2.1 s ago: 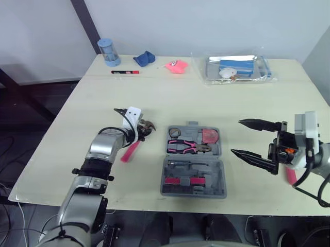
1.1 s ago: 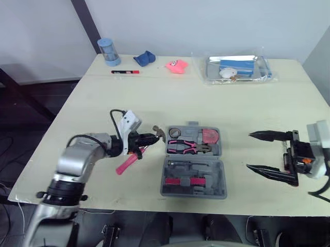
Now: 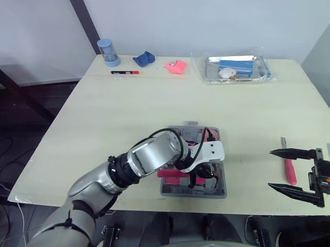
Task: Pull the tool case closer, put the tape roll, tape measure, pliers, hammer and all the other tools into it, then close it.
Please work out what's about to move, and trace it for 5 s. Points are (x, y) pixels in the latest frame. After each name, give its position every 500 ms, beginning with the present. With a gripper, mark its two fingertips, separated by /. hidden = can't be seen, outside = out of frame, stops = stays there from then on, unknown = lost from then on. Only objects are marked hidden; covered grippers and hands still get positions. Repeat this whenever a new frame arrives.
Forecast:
left gripper: (210, 171)/(212, 176) (210, 170)/(212, 175) (212, 170)/(214, 175) (211, 167)/(213, 175) (204, 157)/(208, 173) (197, 157)/(201, 174) (198, 163)/(201, 179) (199, 162)/(201, 177) (200, 162)/(203, 178) (199, 163)/(201, 179) (199, 166)/(201, 177)
right gripper: (269, 152)/(268, 184) (271, 153)/(269, 184) (275, 153)/(272, 184) (276, 153)/(273, 184) (276, 151)/(272, 182) (275, 150)/(271, 180) (275, 151)/(270, 180) stops

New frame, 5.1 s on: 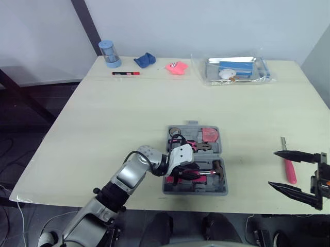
pink-handled screwdriver: (288, 162) (288, 162) (288, 162) (286, 163) (287, 163) (288, 163) (288, 163) (288, 162) (286, 161) (281, 159) (277, 157)
left gripper: (200, 167)/(201, 177) (199, 168)/(200, 172) (197, 169)/(199, 173) (196, 171)/(197, 174) (163, 160)/(170, 168) (139, 150)/(150, 163) (151, 142)/(158, 161) (163, 134)/(167, 160) (170, 131)/(172, 160) (170, 136)/(171, 165) (169, 140)/(171, 169)
right gripper: (273, 153)/(268, 182) (273, 152)/(267, 181) (274, 151)/(267, 180) (269, 151)/(262, 179) (276, 160)/(262, 180) (282, 166)/(264, 179) (285, 164)/(271, 172) (288, 162)/(279, 165) (288, 160)/(281, 161) (284, 159)/(277, 160) (279, 159)/(273, 160)

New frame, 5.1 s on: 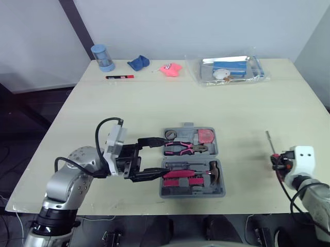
pink-handled screwdriver: (276, 156) (258, 173) (254, 177) (255, 178) (256, 178) (257, 177) (260, 171) (259, 176) (250, 178) stops
left gripper: (169, 141)/(171, 170) (166, 149)/(167, 178) (166, 151)/(166, 180) (165, 151)/(167, 180) (163, 156)/(163, 184) (161, 160)/(161, 189) (161, 160)/(163, 189) (159, 161)/(161, 188) (158, 164)/(157, 192) (160, 160)/(158, 190) (155, 150)/(152, 181)
right gripper: (278, 158)/(272, 160) (260, 174)/(252, 175) (259, 171)/(245, 174) (263, 170)/(244, 172) (266, 184)/(243, 173) (263, 186)/(248, 178) (254, 170)/(250, 174) (255, 167)/(250, 172) (252, 169)/(244, 171) (253, 166)/(234, 169) (252, 168)/(236, 169)

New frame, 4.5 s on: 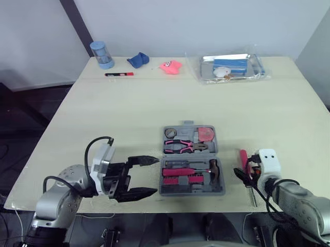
pink-handled screwdriver: (249, 178) (248, 178) (247, 176) (221, 172) (201, 176) (196, 185) (191, 189) stops
pink tape measure: (206, 134) (205, 134) (205, 134) (205, 134) (204, 134) (202, 134) (201, 133) (200, 133) (199, 133) (200, 134) (202, 134)
black tape roll: (171, 133) (170, 133) (170, 133) (170, 133) (169, 133) (167, 133) (166, 133) (164, 134) (163, 134) (164, 134) (166, 134)
left gripper: (160, 160)/(158, 190) (155, 150)/(152, 181) (154, 147)/(151, 177) (145, 146)/(141, 174) (138, 149)/(133, 176) (137, 154)/(131, 182) (137, 158)/(129, 188) (135, 160)/(128, 189) (134, 161)/(127, 190) (134, 163)/(127, 192) (136, 163)/(132, 190)
right gripper: (253, 166)/(234, 169) (252, 168)/(236, 169) (249, 169)/(239, 170) (218, 167)/(215, 173) (195, 171)/(194, 180) (190, 181)/(189, 188) (184, 187)/(184, 193) (178, 188)/(178, 192) (174, 188)/(173, 191) (174, 187)/(174, 190) (182, 181)/(181, 183)

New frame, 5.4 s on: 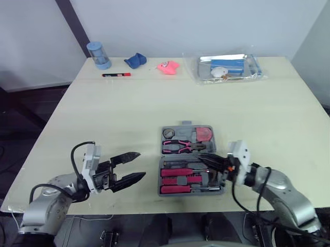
pink-handled hammer: (189, 171) (189, 171) (189, 171) (189, 171) (191, 173) (192, 178) (192, 183) (191, 186) stops
pink-handled screwdriver: (190, 189) (190, 189) (190, 189) (190, 189) (192, 191) (194, 197) (193, 202) (191, 206) stops
grey tool case: (189, 161) (189, 161) (189, 161) (189, 161) (191, 162) (192, 167) (191, 171) (191, 174) stops
pink and black pliers: (184, 147) (184, 147) (184, 147) (184, 147) (185, 148) (185, 152) (185, 156) stops
pink tape measure: (204, 134) (204, 134) (204, 134) (204, 134) (204, 135) (205, 138) (205, 142) stops
black tape roll: (169, 133) (169, 133) (169, 133) (169, 133) (169, 135) (169, 139) (169, 142) stops
left gripper: (141, 154)/(146, 173) (124, 160)/(132, 173) (137, 156)/(140, 162) (155, 157)/(155, 159) (163, 159)/(163, 161) (166, 163)/(166, 164) (164, 167)/(164, 168) (162, 169)/(162, 170) (145, 164)/(147, 173) (131, 159)/(135, 178) (149, 171)/(151, 182)
right gripper: (199, 154)/(198, 157) (254, 166)/(244, 182) (236, 155)/(231, 163) (224, 158)/(224, 160) (217, 156)/(217, 158) (215, 159)/(215, 161) (217, 164)/(217, 166) (219, 168)/(219, 170) (246, 164)/(242, 173) (269, 160)/(260, 177) (243, 155)/(238, 166)

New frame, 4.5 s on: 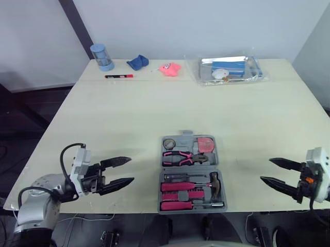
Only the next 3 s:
grey tool case: (191, 174) (191, 174) (191, 174) (189, 174) (186, 174) (185, 175) (189, 191)
pink and black pliers: (185, 158) (185, 158) (185, 158) (182, 159) (179, 159) (176, 162) hidden
pink tape measure: (206, 145) (205, 144) (205, 144) (202, 142) (200, 140) (201, 145) hidden
black tape roll: (169, 144) (169, 144) (168, 144) (165, 143) (160, 143) (156, 148) hidden
left gripper: (131, 159)/(135, 178) (149, 171)/(151, 182) (167, 182)/(167, 186) (170, 185)/(170, 187) (171, 186)/(171, 188) (157, 181)/(157, 184) (133, 174)/(133, 176)
right gripper: (269, 160)/(260, 177) (243, 155)/(238, 166) (217, 151)/(217, 154) (207, 147)/(208, 149) (201, 143)/(202, 145) (203, 140)/(204, 142) (214, 165)/(214, 182)

